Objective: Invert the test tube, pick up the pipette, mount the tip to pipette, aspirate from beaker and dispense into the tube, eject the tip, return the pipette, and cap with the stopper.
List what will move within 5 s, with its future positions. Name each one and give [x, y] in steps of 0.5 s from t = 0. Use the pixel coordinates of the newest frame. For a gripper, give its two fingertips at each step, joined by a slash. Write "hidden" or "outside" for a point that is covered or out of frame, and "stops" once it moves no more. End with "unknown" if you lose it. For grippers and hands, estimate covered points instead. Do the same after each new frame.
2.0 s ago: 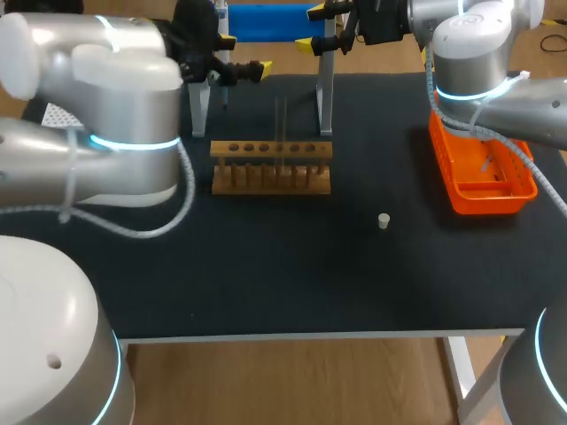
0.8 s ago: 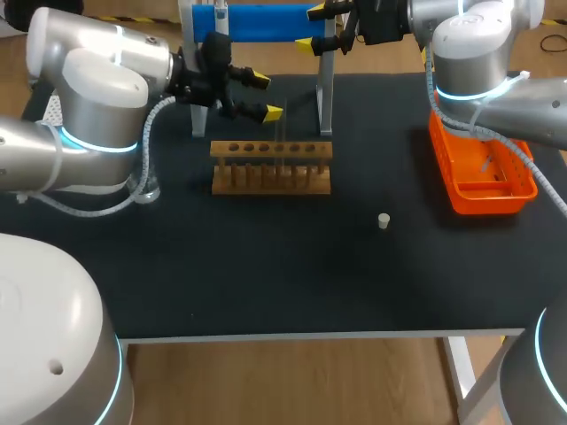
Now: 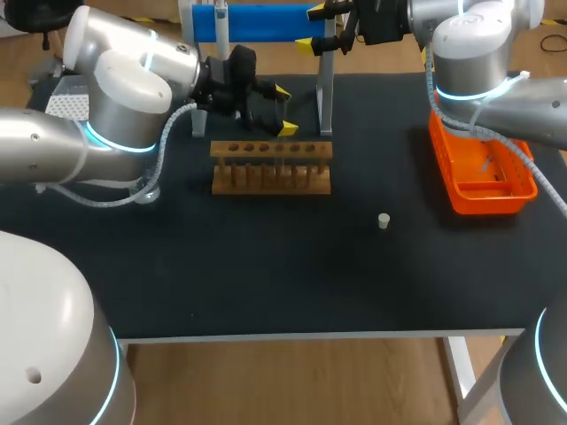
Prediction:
robot's left gripper: [290, 100]/[297, 127] [294, 107]/[300, 138] [297, 112]/[302, 143] stops
robot's right gripper: [294, 44]/[304, 18] [294, 44]/[304, 18] [294, 44]/[304, 18] [294, 44]/[304, 18] [294, 44]/[304, 18] [301, 49]/[311, 22] [362, 87]/[369, 59] [416, 140]/[423, 111] [428, 148]/[436, 117] [420, 171]/[429, 140] [401, 206]/[414, 174]

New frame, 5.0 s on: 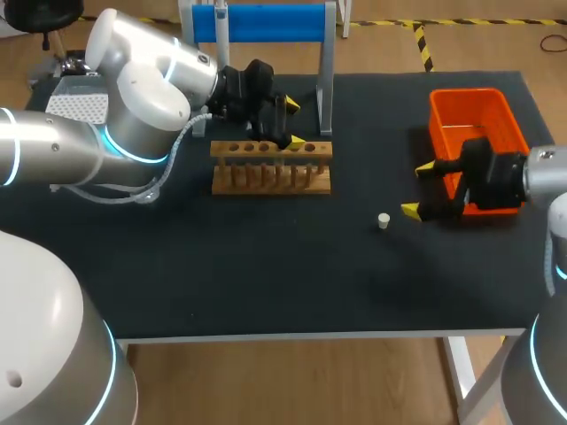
robot's right gripper: [401, 206]/[414, 174] [389, 229]/[403, 198] [379, 234]/[395, 204] [378, 232]/[390, 211] [376, 230]/[389, 210] [374, 228]/[384, 213] [372, 228]/[381, 215] [372, 227]/[381, 215] stops

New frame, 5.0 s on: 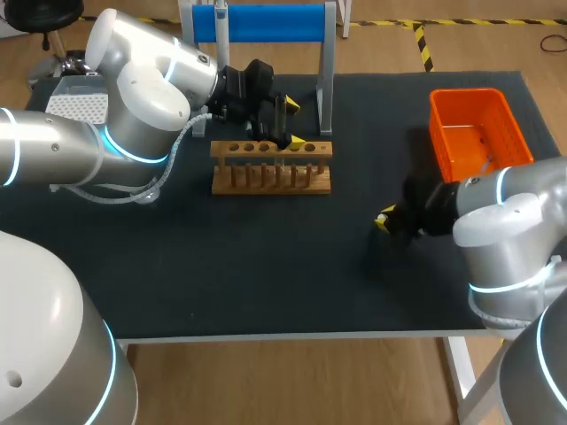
small white stopper: [383, 220] [378, 211] [375, 181] [370, 140] [375, 136] [375, 136] [375, 136] [365, 129] [349, 117] [332, 106] [306, 95]
robot's right gripper: [375, 224]/[380, 218] [374, 221]/[377, 215] [368, 184]/[372, 178] [363, 144]/[366, 137] [368, 141]/[370, 135] [368, 141]/[370, 135] [368, 141]/[370, 135] [368, 141]/[370, 135] [358, 134]/[360, 127] [324, 111]/[326, 105] [298, 102]/[300, 96]

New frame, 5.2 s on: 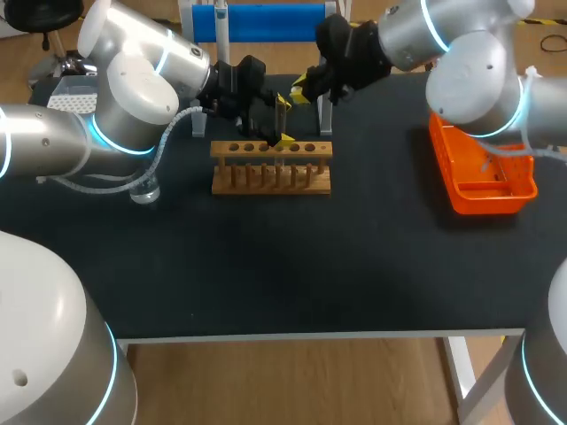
small white stopper: [296, 91] [284, 87] [281, 89] [280, 92] [280, 90] [280, 91] [280, 95] stops
robot's right gripper: [290, 98]/[292, 92] [279, 92]/[281, 86] [275, 96]/[277, 89] [275, 99]/[276, 93] [274, 97]/[276, 90] [274, 97]/[276, 91] [275, 102]/[277, 96] [276, 105]/[277, 98] [278, 108]/[286, 79] [288, 93]/[292, 76] [290, 81]/[290, 81]

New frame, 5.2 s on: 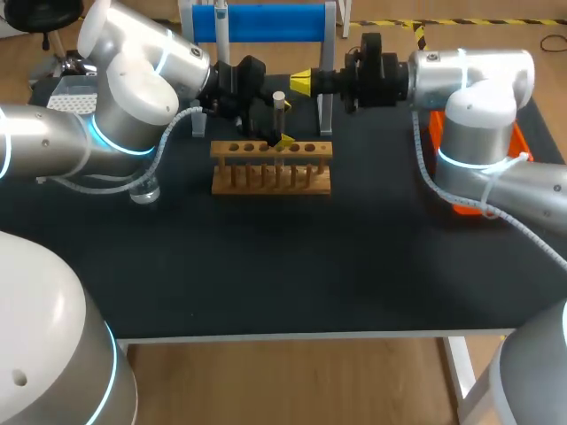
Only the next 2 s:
robot's right gripper: [287, 82]/[287, 82] [276, 87]/[276, 87] [269, 88]/[269, 88] [267, 93]/[267, 92] [269, 83]/[269, 83]

